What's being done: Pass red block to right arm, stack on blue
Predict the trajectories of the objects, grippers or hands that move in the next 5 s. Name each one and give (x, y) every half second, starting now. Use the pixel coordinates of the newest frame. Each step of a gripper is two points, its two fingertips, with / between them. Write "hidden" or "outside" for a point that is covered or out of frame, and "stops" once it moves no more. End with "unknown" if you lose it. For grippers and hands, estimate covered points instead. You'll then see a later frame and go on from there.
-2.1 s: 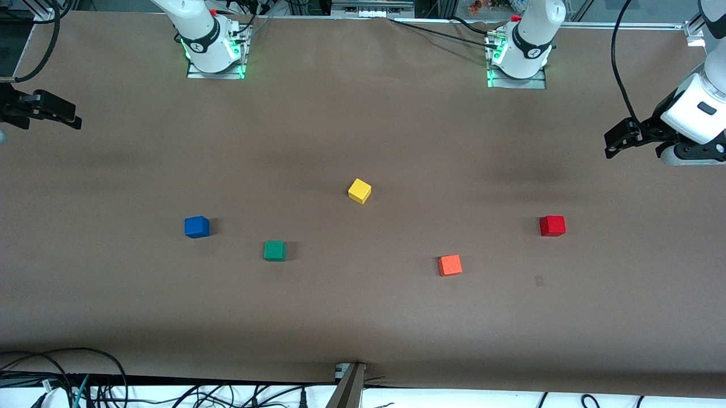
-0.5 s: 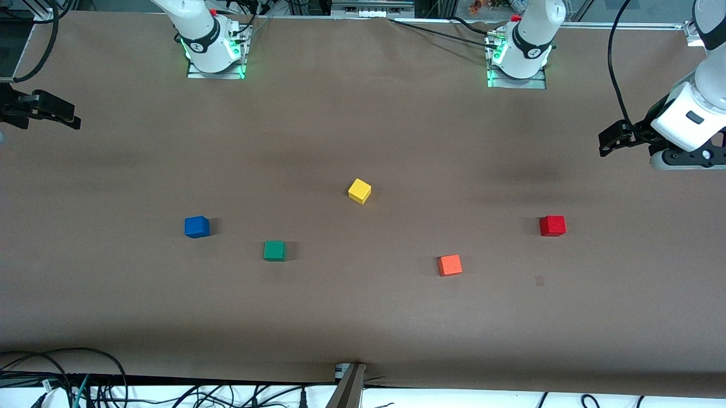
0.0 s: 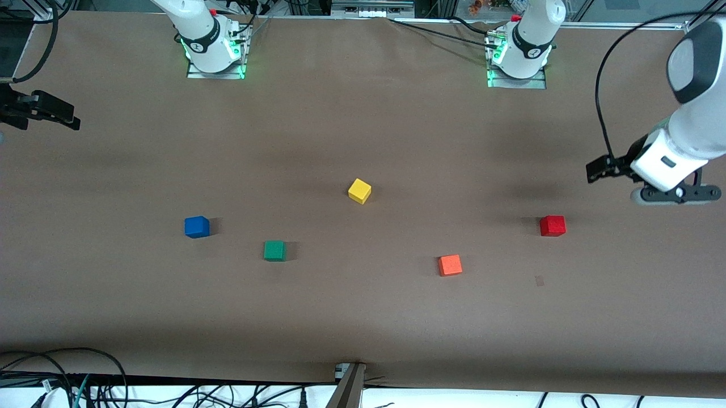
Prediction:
red block: (552, 226) (552, 226) (552, 226) (552, 226) (552, 226) (553, 226) (561, 233) (554, 236) (506, 234) (458, 231) (399, 213)
robot's left gripper: (589, 179)/(631, 178) (555, 223)/(590, 223) (540, 221)/(571, 222) (539, 226)/(569, 227) (537, 225)/(565, 226) (542, 227)/(559, 227) (545, 231)/(564, 233) (545, 232)/(564, 237) (496, 226)/(510, 238) (451, 220)/(459, 239) (393, 199)/(395, 223)
robot's right gripper: (29, 125)/(76, 126) (29, 126)/(76, 126) (29, 126)/(76, 126) (29, 126)/(76, 126) (30, 127)/(77, 128) (33, 129)/(80, 130) (52, 142)/(97, 141) (111, 155)/(145, 150) (193, 177)/(209, 173) (258, 199)/(263, 202) (298, 198)/(304, 202)

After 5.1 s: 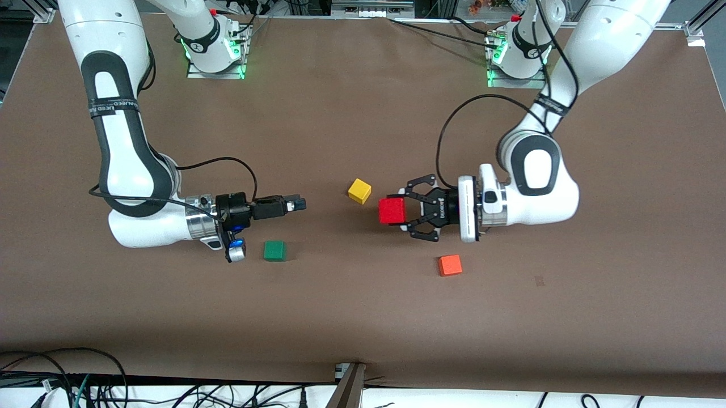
red block: (392, 211) (351, 200) (345, 198) (342, 197) (339, 196) (337, 198) (327, 202) (294, 209) (237, 212) (198, 217) (190, 217)
robot's left gripper: (388, 199)/(390, 223) (344, 191)/(346, 214) (336, 188)/(338, 211) (335, 187)/(337, 210) (333, 188)/(336, 211) (335, 178)/(339, 216) (337, 174)/(341, 213) (356, 166)/(360, 207) (381, 152)/(386, 191) (432, 133)/(442, 168) (499, 130)/(527, 156)
robot's right gripper: (300, 198)/(305, 203) (319, 197)/(322, 199) (327, 199)/(330, 198) (335, 203)/(337, 199) (339, 203)/(340, 200) (338, 204)/(340, 201) (332, 207)/(334, 204) (293, 218)/(300, 213) (228, 220)/(242, 214) (188, 224)/(207, 221) (180, 221)/(198, 219)

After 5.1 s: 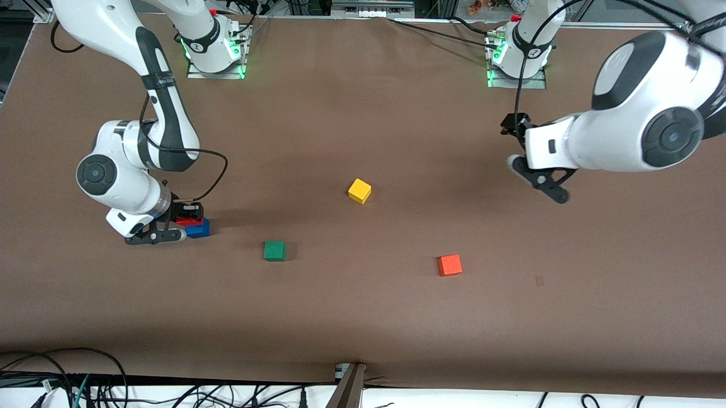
robot's left gripper: (505, 130)/(534, 154) (575, 150)/(617, 160) (614, 136)/(660, 140) (614, 134)/(661, 139) (599, 131)/(645, 137) (592, 125)/(638, 132) (594, 124)/(640, 131) (592, 121)/(638, 129) (578, 125)/(625, 134) (568, 131)/(614, 141) (566, 131)/(612, 141)
robot's right gripper: (178, 220)/(197, 219) (174, 222)/(193, 221) (174, 224)/(193, 223) (176, 224)/(194, 223) (164, 228)/(197, 226) (136, 210)/(172, 208) (95, 173)/(137, 171) (59, 146)/(104, 145) (25, 109)/(73, 108) (39, 101)/(86, 100) (41, 107)/(88, 107)

